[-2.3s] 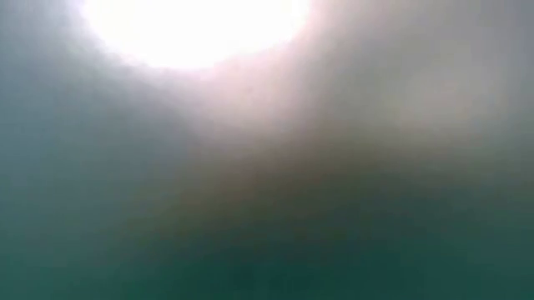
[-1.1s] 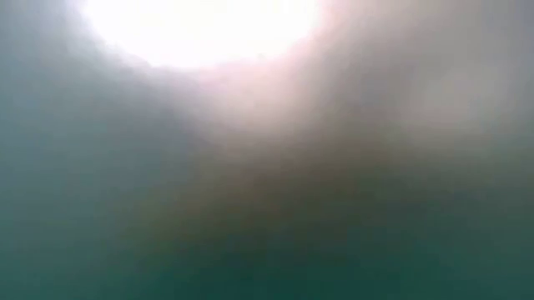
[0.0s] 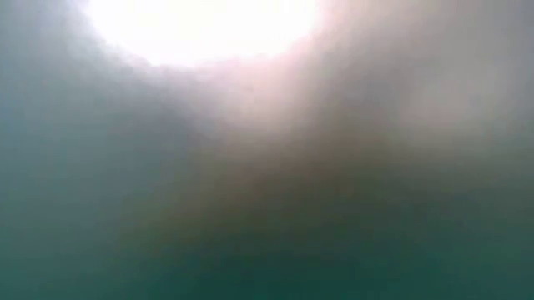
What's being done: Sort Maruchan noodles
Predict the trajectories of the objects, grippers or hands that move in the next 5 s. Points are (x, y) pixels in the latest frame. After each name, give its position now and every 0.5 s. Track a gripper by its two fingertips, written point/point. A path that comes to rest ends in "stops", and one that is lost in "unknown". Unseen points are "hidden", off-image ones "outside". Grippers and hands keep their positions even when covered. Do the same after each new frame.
robot's left gripper: (221, 180)/(230, 179) (225, 184)/(234, 183) (233, 179)/(243, 177) (234, 179)/(244, 176) (235, 177)/(245, 175) (237, 174)/(247, 171) (242, 168)/(252, 164) (247, 170)/(258, 165) (261, 174)/(272, 169) (226, 161)/(235, 155) (216, 164)/(226, 159)
robot's right gripper: (285, 121)/(293, 136) (267, 138)/(275, 154) (263, 137)/(270, 153) (260, 141)/(269, 157) (256, 138)/(267, 156) (255, 140)/(266, 156) (253, 139)/(264, 156) (253, 141)/(263, 155) (259, 150)/(269, 161) (258, 147)/(264, 155) (258, 138)/(260, 141)

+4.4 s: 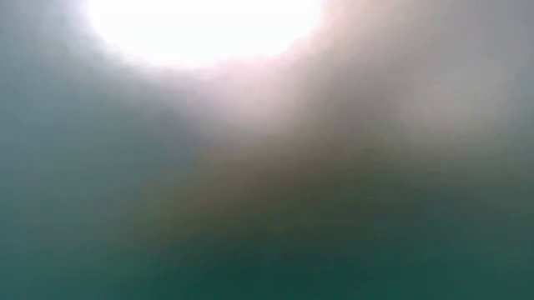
robot's left gripper: (233, 161)/(242, 156) (216, 167)/(226, 161) (213, 142)/(222, 135) (207, 132)/(214, 124) (208, 134)/(216, 127) stops
robot's right gripper: (258, 148)/(266, 157) (257, 142)/(260, 146) (269, 108)/(269, 108) (360, 31)/(360, 32) outside outside outside (394, 105)/(397, 108) (377, 146)/(380, 141) (373, 168)/(378, 157) (377, 173)/(380, 167)

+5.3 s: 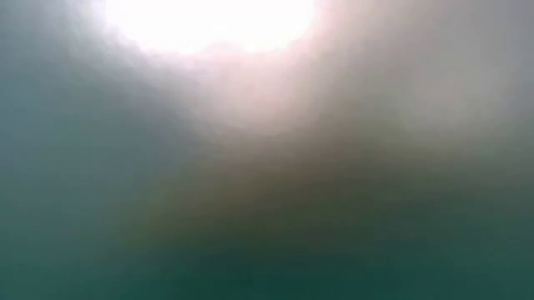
robot's left gripper: (208, 136)/(216, 130) (219, 127)/(224, 118) (229, 101)/(233, 87) (253, 81)/(257, 74) (280, 80)/(283, 73) (288, 100)/(291, 96) (279, 108)/(281, 105) (188, 61)/(189, 48) outside outside (51, 91)/(62, 90)
robot's right gripper: (370, 166)/(371, 165) (323, 118)/(323, 118) (305, 99)/(305, 99) (290, 79)/(290, 79) (282, 60)/(282, 60) (287, 64)/(287, 64) (315, 68)/(311, 77) (331, 87)/(327, 92) (328, 95)/(326, 97) stops

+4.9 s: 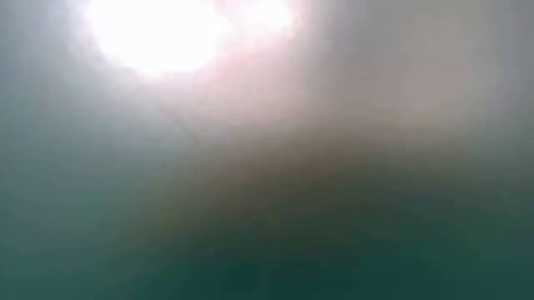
robot's left gripper: (2, 95)/(13, 95) (98, 102)/(113, 108) (133, 132)/(145, 134) (130, 157)/(136, 159) (153, 170)/(156, 170) (169, 144)/(172, 144) (137, 155)/(139, 156) (139, 172)/(141, 172) (184, 149)/(185, 148) (147, 161)/(149, 161) (207, 173)/(209, 172)
robot's right gripper: (329, 98)/(330, 99) (320, 95)/(321, 96) (315, 93)/(317, 94) (316, 93)/(317, 94) (316, 93)/(317, 94) (316, 93)/(317, 94) (320, 100)/(321, 101) (325, 107)/(325, 107) (325, 107)/(325, 107) (321, 113)/(321, 114) (312, 134)/(313, 137)

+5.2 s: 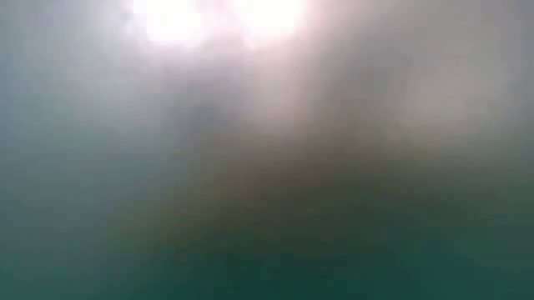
robot's left gripper: (236, 156)/(238, 154) (213, 161)/(215, 161) (209, 180)/(211, 180) (210, 188)/(211, 187) (228, 188)/(230, 188) (247, 198)/(249, 198) (249, 196)/(252, 196) (250, 195)/(252, 195) (247, 176)/(250, 176) (244, 167)/(247, 166) (221, 161)/(223, 160)
robot's right gripper: (305, 130)/(306, 135) (292, 119)/(294, 125) (287, 118)/(292, 123) (289, 120)/(295, 129) (282, 107)/(288, 126) (282, 112)/(291, 131) (277, 128)/(287, 147) (255, 145)/(264, 163) stops

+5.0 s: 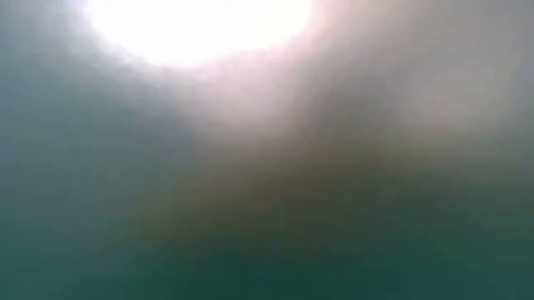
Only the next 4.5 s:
robot's left gripper: (221, 161)/(223, 160) (220, 158)/(222, 156) (214, 138)/(216, 136) (202, 133)/(203, 130) (201, 132)/(203, 130) (203, 121)/(204, 119) stops
robot's right gripper: (258, 149)/(266, 165) (258, 150)/(263, 160) (258, 149)/(263, 158) (252, 99)/(254, 111) outside/(271, 17) outside (318, 59)/(315, 81) (362, 138)/(353, 134) (352, 164)/(345, 155) (344, 174)/(339, 166)

